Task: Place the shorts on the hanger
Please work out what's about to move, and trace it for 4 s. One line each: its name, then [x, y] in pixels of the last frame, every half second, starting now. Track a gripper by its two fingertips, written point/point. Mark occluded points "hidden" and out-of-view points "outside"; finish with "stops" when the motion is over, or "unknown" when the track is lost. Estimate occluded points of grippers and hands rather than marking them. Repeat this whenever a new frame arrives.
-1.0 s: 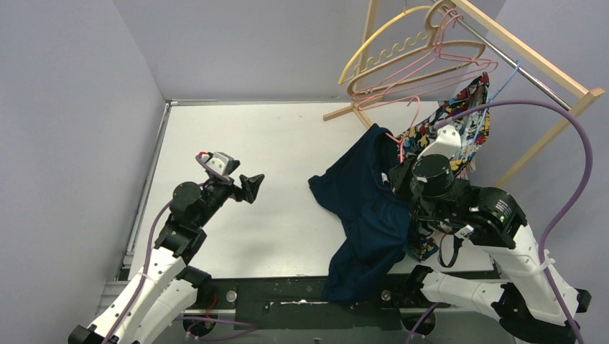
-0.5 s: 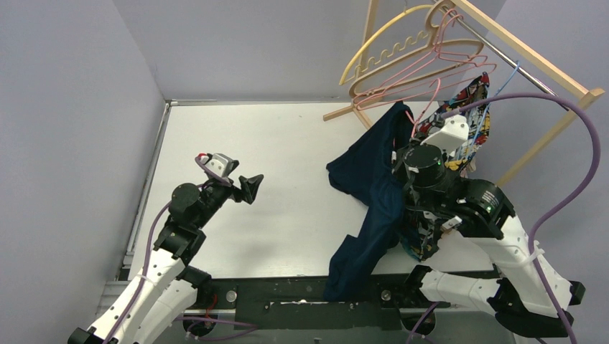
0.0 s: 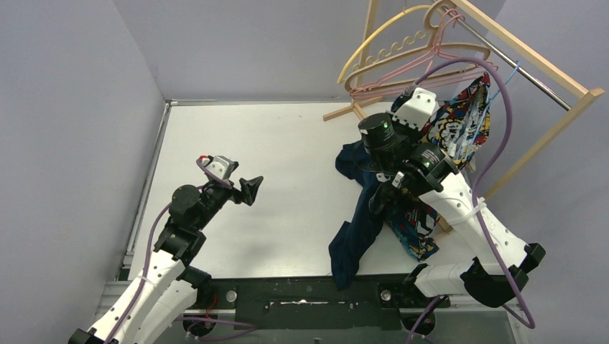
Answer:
navy blue shorts: [373, 190] [378, 181] [388, 169] [399, 158] [415, 147] [421, 142] [417, 146] stops
pink wire hanger: [419, 112] [425, 107] [434, 99] [444, 90] [461, 84] [470, 80] [465, 83] [462, 86] [462, 86]
robot's left gripper: [238, 162]/[260, 175] [239, 162]/[261, 175] [239, 162]/[261, 175] [240, 163]/[261, 176] [239, 163]/[261, 176] [240, 163]/[262, 177] [240, 164]/[262, 177] [221, 141]/[246, 146] [211, 140]/[237, 145]
robot's right gripper: [397, 129]/[398, 129] [407, 124]/[408, 124] [418, 113]/[418, 113] [422, 108]/[423, 108] [441, 103]/[441, 104] [450, 100]/[450, 100] [433, 91]/[452, 104] [425, 110]/[460, 126] [404, 136]/[438, 143]

